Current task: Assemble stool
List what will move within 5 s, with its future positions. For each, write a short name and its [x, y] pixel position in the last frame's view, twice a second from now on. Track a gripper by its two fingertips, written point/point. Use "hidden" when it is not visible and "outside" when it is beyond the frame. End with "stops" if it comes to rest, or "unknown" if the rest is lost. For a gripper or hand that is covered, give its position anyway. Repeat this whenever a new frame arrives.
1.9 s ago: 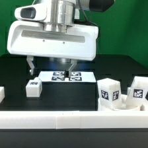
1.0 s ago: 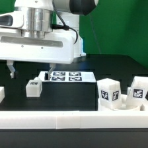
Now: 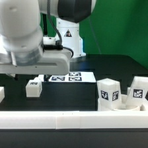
white stool leg: [34, 87] [34, 87] [34, 87] [34, 87] [34, 87] [44, 68] [60, 63] [73, 60] [88, 61] [104, 62] [117, 65]
gripper: [18, 79]/[43, 79] [22, 77]/[45, 78] [21, 84]/[44, 86] [21, 90]/[44, 91] [26, 90]/[38, 91] [34, 73]/[46, 75] [53, 65]/[66, 68] [63, 62]/[76, 65] [76, 61]/[89, 63] [98, 55]/[112, 55] [110, 58]/[124, 58]

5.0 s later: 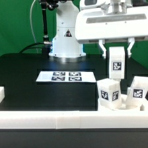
white stool leg: [117, 65] [117, 69] [116, 72] [116, 76] [116, 77] [117, 78] [117, 79] [117, 80] [117, 82] [114, 82] [109, 82]
gripper: [110, 58]/[124, 58] [111, 61]/[125, 61] [111, 64]/[124, 65] [110, 69]/[124, 69] [109, 69]/[123, 70] [111, 69]/[125, 70] [111, 71]/[124, 72] [110, 73]/[124, 74] [110, 74]/[124, 75] [109, 74]/[123, 75] [102, 69]/[127, 71]

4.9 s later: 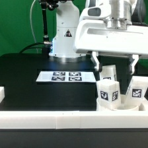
gripper: [102, 71]/[127, 73] [102, 63]/[128, 65] [95, 63]/[122, 64] [93, 64]/[121, 65] [92, 63]/[119, 63] [91, 64]/[119, 62] [90, 65]/[118, 62] [94, 69]/[121, 66] [90, 71]/[117, 69] [98, 72]/[114, 70] [102, 72]/[116, 71]

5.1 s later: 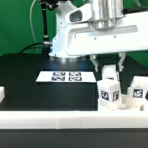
white stool leg: [111, 82] [113, 82] [118, 82] [123, 82] [124, 83] [126, 83] stops
white stool leg: [110, 94] [108, 94] [105, 92] [104, 90] [102, 90] stops
white stool leg: [138, 92] [137, 92] [136, 94] [134, 95] [132, 95] stops
gripper: [102, 72]/[116, 71] [104, 71]/[116, 72] [110, 71]/[118, 72] [118, 70]/[120, 73] [120, 70]/[118, 73] [120, 65]/[121, 70] [119, 62]/[130, 66] [121, 63]/[140, 64] [116, 64]/[142, 63] [119, 65]/[146, 62] [117, 66]/[140, 63]

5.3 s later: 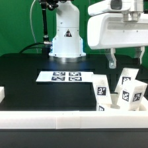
white stool leg: [102, 90] [102, 90] [102, 90] [102, 90] [100, 90] [99, 89] [99, 87] [103, 84] [106, 83] stops
white stool leg: [132, 95] [132, 95] [132, 95] [132, 95] [130, 95] [127, 96] [123, 95] [118, 93] [115, 92] stops
round white stool seat: [118, 106] [118, 106] [118, 106] [118, 106] [116, 106] [115, 106] [115, 105] [116, 104] [117, 103] stops
gripper: [116, 67]/[135, 65] [120, 68]/[133, 66] [120, 73]/[125, 71] [121, 73]/[124, 72] [119, 73]/[122, 72] [116, 73]/[124, 72] [117, 73]/[129, 72] [119, 73]/[133, 72] [123, 73]/[136, 72] [121, 73]/[139, 72] [121, 61]/[144, 58]

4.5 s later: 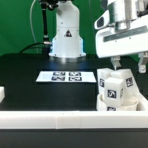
gripper: [121, 73]/[139, 72] [121, 61]/[144, 58] [118, 63]/[146, 60] [118, 64]/[145, 62] [118, 63]/[144, 61] [118, 63]/[144, 60] [120, 65]/[140, 61] [127, 67]/[136, 62] [126, 67]/[127, 63] [124, 69]/[116, 64] [132, 70]/[117, 65]

